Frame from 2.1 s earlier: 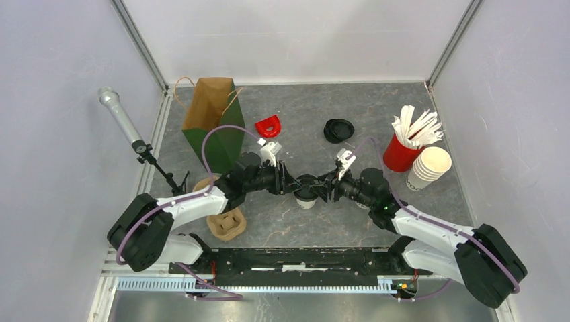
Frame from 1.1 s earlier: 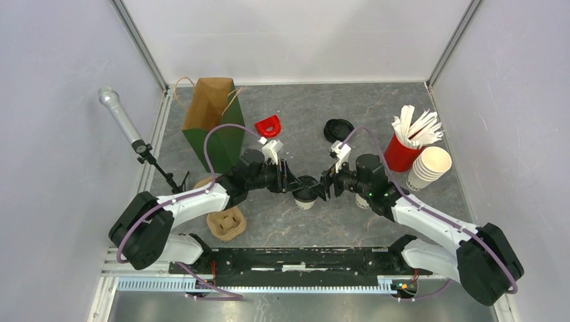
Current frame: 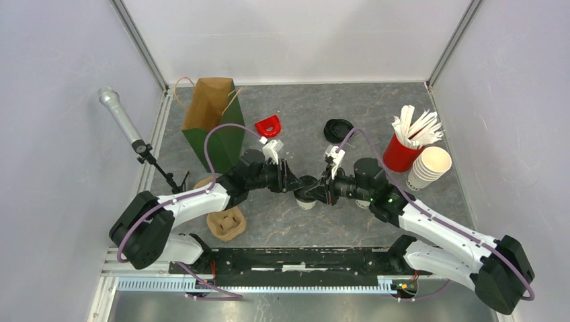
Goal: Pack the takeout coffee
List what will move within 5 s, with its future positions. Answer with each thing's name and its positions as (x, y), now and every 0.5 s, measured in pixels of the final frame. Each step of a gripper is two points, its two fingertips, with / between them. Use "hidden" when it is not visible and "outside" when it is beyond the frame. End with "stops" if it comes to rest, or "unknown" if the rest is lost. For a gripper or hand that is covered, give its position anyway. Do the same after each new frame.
white coffee cup with black lid: (306, 191) (307, 191) (308, 190) (309, 191) (310, 191) (311, 190) (314, 192) (316, 193) (317, 193) (319, 193) (325, 194)
robot's left gripper: (296, 183)/(303, 184) (297, 183)/(304, 184) (298, 183)/(304, 184) (298, 183)/(305, 184) (300, 183)/(306, 184) (302, 181)/(307, 182) (306, 183)/(312, 184) (307, 184)/(313, 185) (308, 184)/(313, 185) (310, 182)/(315, 184) (320, 181)/(324, 184)
robot's right gripper: (305, 193)/(306, 191) (307, 207)/(308, 207) (309, 200)/(310, 198) (308, 195)/(309, 193) (313, 193)/(314, 191) (313, 192)/(314, 191) (313, 176)/(317, 172) (322, 176)/(326, 173) (325, 183)/(327, 181) (325, 183)/(329, 180) (328, 176)/(339, 169)

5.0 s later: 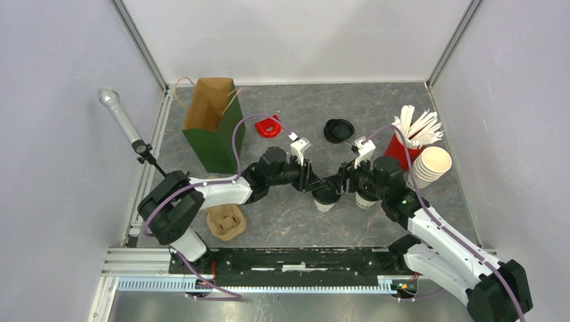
robot's left gripper: (320, 181)/(325, 184) (320, 180)/(327, 185) (309, 183)/(322, 188) (311, 196)/(322, 195) (317, 198)/(325, 195) (315, 197)/(322, 195) (317, 196)/(323, 194) (311, 182)/(323, 182) (278, 164)/(302, 168) (225, 170)/(253, 172) (205, 201)/(231, 193)
robot's right gripper: (328, 177)/(340, 170) (328, 187)/(338, 180) (328, 187)/(338, 181) (328, 187)/(337, 181) (328, 186)/(337, 180) (328, 186)/(336, 180) (328, 186)/(336, 180) (323, 171)/(339, 162) (331, 170)/(351, 157) (329, 168)/(349, 155) (325, 175)/(342, 162)

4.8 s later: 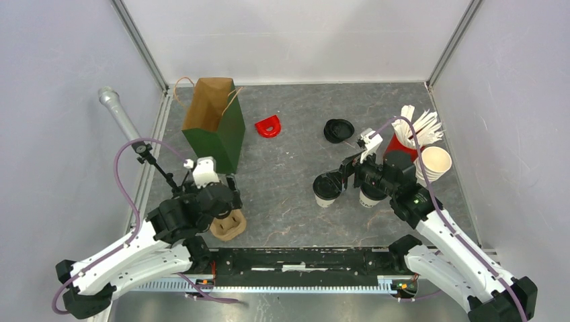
robot's left gripper: (211, 195)/(237, 191) (209, 180)/(236, 177) (194, 129)/(228, 128) (192, 107)/(225, 105) (176, 114)/(209, 112) (179, 118)/(211, 117) stops
robot's right gripper: (327, 173)/(344, 160) (313, 182)/(328, 170) (276, 195)/(291, 183) (225, 209)/(236, 196) (209, 209)/(219, 199) (213, 209)/(223, 199) (212, 208)/(221, 199) (214, 206)/(221, 199) (216, 205)/(222, 199) (214, 205)/(221, 199) (211, 206)/(218, 198)

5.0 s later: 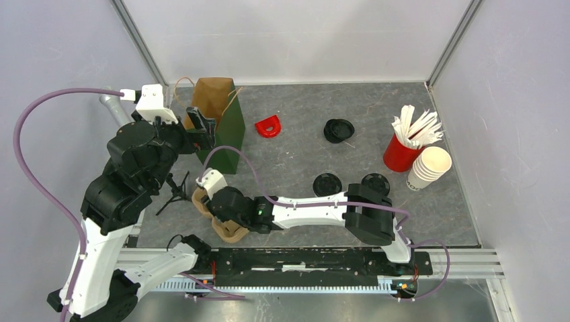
brown pulp cup carrier: (219, 211) (219, 211) (219, 211) (219, 211) (219, 211) (218, 210) (229, 205) (259, 195) (289, 184) (306, 180) (312, 181)
robot's left gripper: (181, 121)/(214, 119) (181, 121)/(214, 119) (181, 121)/(214, 119) (182, 121)/(214, 119) (182, 120)/(214, 119) (182, 120)/(215, 118) (184, 118)/(217, 116) (183, 106)/(216, 103) (167, 94)/(196, 88) (177, 104)/(201, 99) (189, 112)/(199, 111)
robot's right gripper: (211, 206)/(218, 198) (209, 204)/(219, 193) (214, 210)/(225, 198) (214, 212)/(225, 200) (216, 210)/(223, 202) (212, 205)/(218, 197) (227, 202)/(234, 195) (275, 189)/(283, 182) (296, 182)/(304, 175) (305, 181)/(313, 174) (309, 181)/(317, 174)

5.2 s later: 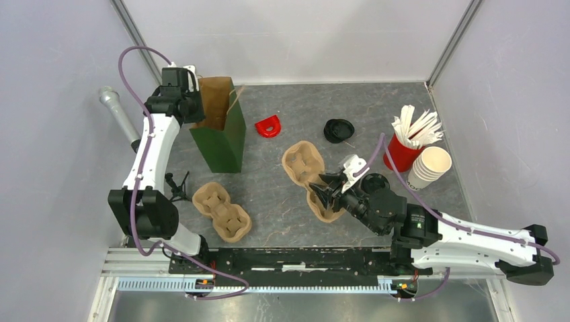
green paper bag: (218, 124) (228, 110) (247, 130) (266, 151) (272, 158) stops
brown pulp cup carrier: (313, 181) (319, 179) (322, 174) (325, 168) (306, 160) (278, 143) (273, 130) (264, 126) (259, 122) (261, 133) (261, 142)
robot's left gripper: (201, 117)/(201, 117) (208, 107)/(208, 107) (238, 137)/(238, 137) (253, 158)/(254, 158) (242, 159)/(259, 151) (229, 135)/(250, 130) (237, 132)/(240, 131) (242, 134)/(242, 134) (240, 134)/(240, 134) stops
robot's right gripper: (310, 182)/(318, 175) (314, 182)/(322, 174) (318, 175)/(326, 168) (325, 170)/(333, 164) (301, 161)/(310, 154) (275, 142)/(286, 137) (267, 127)/(279, 122) (262, 125)/(274, 120) (256, 120)/(267, 116) (259, 131)/(270, 127) (261, 140)/(271, 135)

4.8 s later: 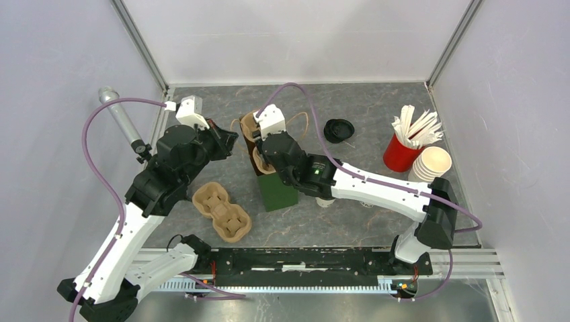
brown pulp cup carrier: (262, 142) (261, 142) (261, 142) (263, 147) (265, 151) (267, 156) (268, 158) (269, 160) (269, 160) (272, 161) (280, 165)
robot's left gripper: (236, 133)/(236, 133) (235, 134)/(235, 134) (238, 137)/(238, 137) (238, 137)/(238, 137) (238, 137)/(238, 137) (235, 138)/(242, 137) (213, 138)/(240, 138) (216, 132)/(245, 132) (205, 121)/(236, 117) (229, 125)/(255, 123) (273, 137)/(299, 145)
robot's right gripper: (261, 139)/(271, 134) (259, 138)/(269, 133) (257, 134)/(267, 130) (256, 130)/(266, 127) (258, 139)/(268, 135) (254, 136)/(271, 127) (282, 152)/(306, 133) (308, 168)/(332, 149) (308, 173)/(333, 158) (312, 175)/(337, 162) (344, 155)/(373, 151)

